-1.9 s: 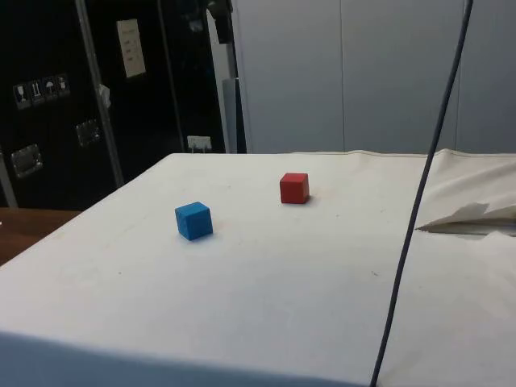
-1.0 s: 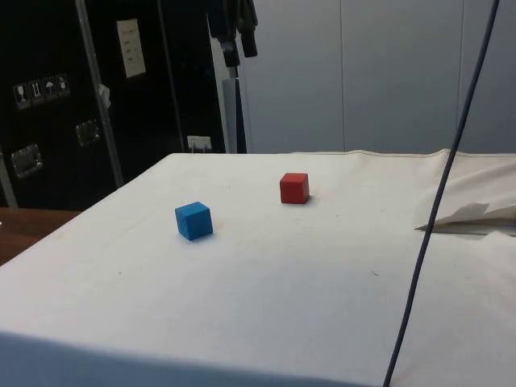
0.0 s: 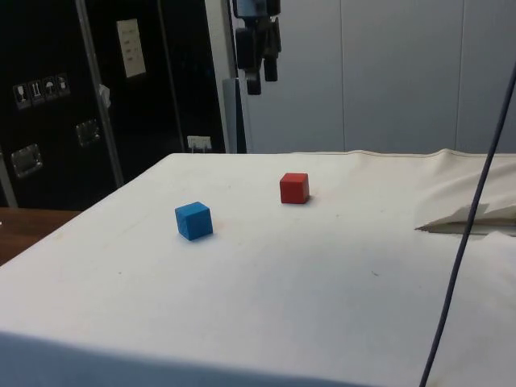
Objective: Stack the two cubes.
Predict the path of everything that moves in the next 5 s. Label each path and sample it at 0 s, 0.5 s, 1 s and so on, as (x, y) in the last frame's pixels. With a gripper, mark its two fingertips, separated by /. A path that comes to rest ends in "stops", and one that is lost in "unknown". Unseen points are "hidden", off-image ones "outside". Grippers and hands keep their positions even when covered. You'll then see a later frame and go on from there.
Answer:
robot gripper: (255, 93)/(272, 80) (264, 98)/(278, 85) (271, 107)/(283, 94) (276, 117)/(288, 103) (282, 127)/(293, 113) (283, 137)/(293, 122) (283, 146)/(293, 130) (284, 151)/(294, 138) (286, 162)/(297, 149) (288, 171)/(299, 158) (290, 178)/(301, 163)

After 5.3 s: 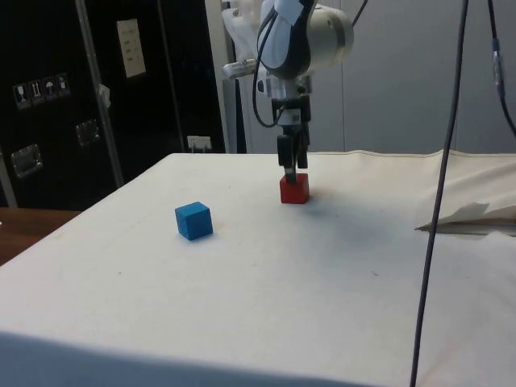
red cube: (294, 188) (294, 188) (294, 188) (295, 188) (281, 181) (268, 176) (254, 171) (239, 167) (223, 167) (206, 170) (192, 175)
robot gripper: (291, 182)/(302, 167) (291, 189)/(303, 173) (292, 192)/(303, 176) (293, 193)/(301, 180) (280, 186)/(289, 173) (266, 182)/(276, 168) (251, 177)/(262, 162) (236, 173)/(247, 159) (219, 174)/(231, 159) (203, 176)/(216, 162) (188, 182)/(201, 167)

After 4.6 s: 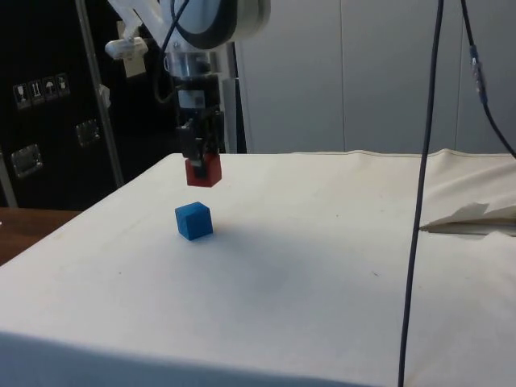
red cube: (203, 170) (189, 177) (185, 190) (186, 192) stops
robot gripper: (200, 177)/(213, 162) (185, 184)/(198, 168) (181, 198)/(195, 181) (182, 200)/(196, 183) (183, 202)/(197, 185) (182, 203)/(195, 186) (180, 202)/(197, 185) (178, 201)/(199, 184) (174, 195)/(198, 177) (164, 179)/(189, 163) (159, 170)/(185, 155)

